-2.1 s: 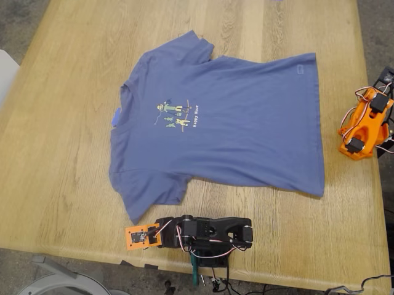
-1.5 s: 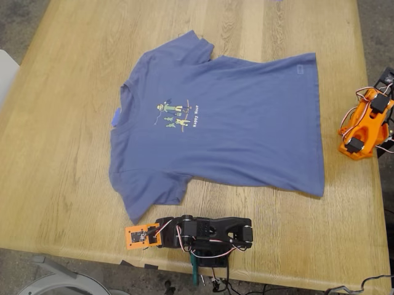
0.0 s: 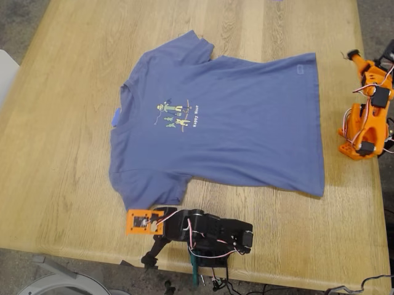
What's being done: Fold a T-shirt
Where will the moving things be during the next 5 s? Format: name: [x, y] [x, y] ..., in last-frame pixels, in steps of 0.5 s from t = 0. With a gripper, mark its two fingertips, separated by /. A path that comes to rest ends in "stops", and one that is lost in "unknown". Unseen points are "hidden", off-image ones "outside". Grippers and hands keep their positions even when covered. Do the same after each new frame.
left gripper: [147, 262]/[156, 222] [148, 243]/[161, 198] [142, 210]/[166, 170] [138, 190]/[161, 158] [123, 179]/[147, 151] [114, 165]/[138, 140] [112, 154]/[138, 132] [108, 157]/[131, 137] [105, 160]/[126, 140] [110, 153]/[126, 140] [116, 146]/[126, 139]
right gripper: [352, 53]/[374, 66] [331, 66]/[355, 58] [322, 83]/[337, 65] [302, 103]/[306, 81] [268, 126]/[265, 106] [245, 132]/[243, 113] [237, 137]/[235, 119] [239, 138]/[238, 121] [241, 140]/[239, 123] [239, 142]/[238, 126] [237, 144]/[236, 128]

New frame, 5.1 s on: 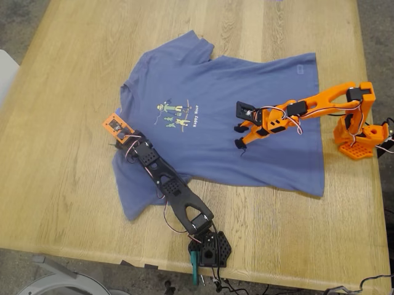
blue T-shirt: [213, 122] [214, 122] [215, 122] [217, 122] [218, 122] [218, 121] [226, 116] [234, 111] [241, 108] [248, 107] [253, 105]
left gripper: [118, 145]/[126, 139] [123, 142]/[128, 137] [127, 139]/[131, 135] [132, 137]/[137, 133] [143, 130]/[147, 127] [155, 123]/[159, 120] [175, 109]/[179, 108] [213, 105]/[218, 105] [247, 111]/[252, 112] [278, 123]/[283, 126] [302, 133]/[309, 138]
right gripper: [237, 144]/[236, 129] [238, 150]/[236, 133] [240, 157]/[237, 138] [236, 155]/[234, 138] [231, 151]/[230, 139] [225, 146]/[225, 140] [232, 134]/[232, 130] [237, 112]/[237, 109] [244, 101]/[244, 98] [252, 97]/[252, 94] [258, 94]/[259, 90]

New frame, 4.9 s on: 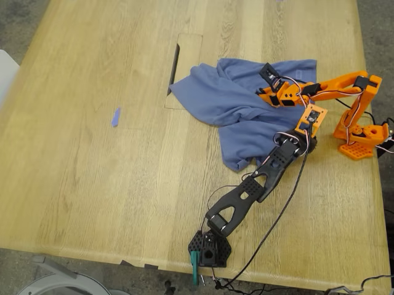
blue T-shirt: [253, 105] [253, 105] [253, 105] [253, 105] [253, 105] [253, 105] [252, 105] [249, 102] [245, 99] [242, 96] [243, 95]
left gripper: [303, 133]/[308, 136] [294, 132]/[312, 143] [285, 130]/[312, 146] [279, 126]/[307, 143] [285, 122]/[304, 140] [290, 128]/[298, 136] [286, 130]/[290, 134] [276, 126]/[280, 130] [263, 116]/[268, 120] [254, 105]/[259, 108] [248, 96]/[253, 100]
right gripper: [258, 94]/[259, 90] [259, 94]/[259, 91] [259, 95]/[260, 91] [259, 95]/[260, 91] [260, 95]/[260, 91] [261, 95]/[262, 91] [263, 95]/[263, 91] [264, 95]/[265, 90] [267, 90]/[268, 85] [273, 81]/[275, 75] [280, 69]/[283, 62]

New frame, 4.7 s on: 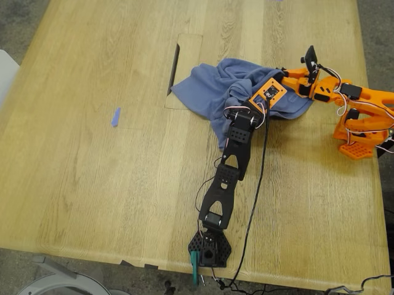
blue T-shirt: [241, 95] [244, 95] [247, 95] [251, 93] [256, 88] [257, 82] [264, 89] [293, 107] [331, 125] [307, 135] [283, 144]
left gripper: [250, 100]/[255, 104] [247, 93]/[252, 97] [244, 86]/[250, 90] [233, 76]/[241, 81] [221, 67]/[233, 72] [215, 59]/[234, 66] [229, 59]/[253, 70] [271, 77]/[294, 93] [326, 103]/[344, 125] [304, 105]/[319, 122] [282, 107]/[294, 119]
right gripper: [275, 77]/[278, 71] [283, 63]/[287, 56] [291, 49]/[297, 41] [292, 38]/[299, 28] [297, 26]/[305, 13] [305, 17]/[314, 3] [325, 25]/[333, 9] [342, 52]/[342, 33] [353, 84]/[342, 65] [335, 86]/[325, 70] [316, 88]/[309, 75]

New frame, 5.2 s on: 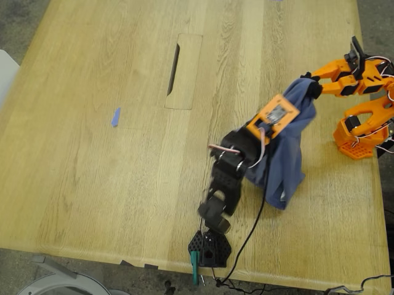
blue T-shirt: [281, 146] [268, 154] [254, 146] [247, 140] [241, 134] [234, 128] [236, 131] [239, 133] [242, 136] [245, 141] [247, 146]
left gripper: [271, 113]/[281, 122] [241, 118]/[251, 124] [214, 117]/[223, 120] [204, 112]/[213, 114] [194, 107]/[203, 108] [185, 102]/[193, 102] [195, 105]/[203, 106] [206, 108]/[214, 110] [221, 118]/[228, 121] [243, 139]/[250, 143] [249, 151]/[262, 159]
right gripper: [310, 91]/[303, 78] [278, 92]/[277, 80] [254, 84]/[256, 73] [246, 77]/[249, 67] [238, 70]/[241, 60] [230, 64]/[234, 54] [239, 64]/[242, 55] [248, 64]/[249, 56] [260, 72]/[261, 65] [279, 93]/[279, 86] [287, 109]/[286, 99]

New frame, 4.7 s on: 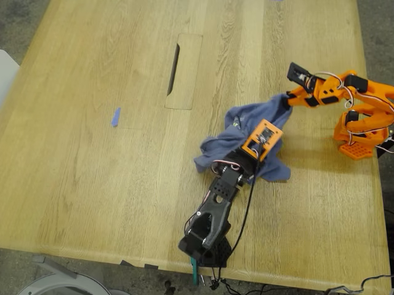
blue T-shirt: [247, 143] [248, 147] [249, 152] [250, 157] stops
left gripper: [252, 147]/[259, 152] [248, 154]/[264, 163] [244, 160]/[270, 174] [240, 167]/[276, 184] [234, 161]/[272, 180] [245, 148]/[273, 162] [249, 142]/[259, 146] [243, 152]/[250, 155] [230, 161]/[236, 163] [219, 163]/[225, 164] [209, 163]/[216, 164]
right gripper: [286, 101]/[286, 94] [287, 114]/[286, 102] [287, 126]/[286, 111] [288, 139]/[286, 119] [288, 135]/[287, 115] [275, 129]/[274, 112] [259, 131]/[257, 120] [258, 135]/[256, 128] [269, 138]/[267, 131] [276, 129]/[274, 121] [282, 117]/[281, 109]

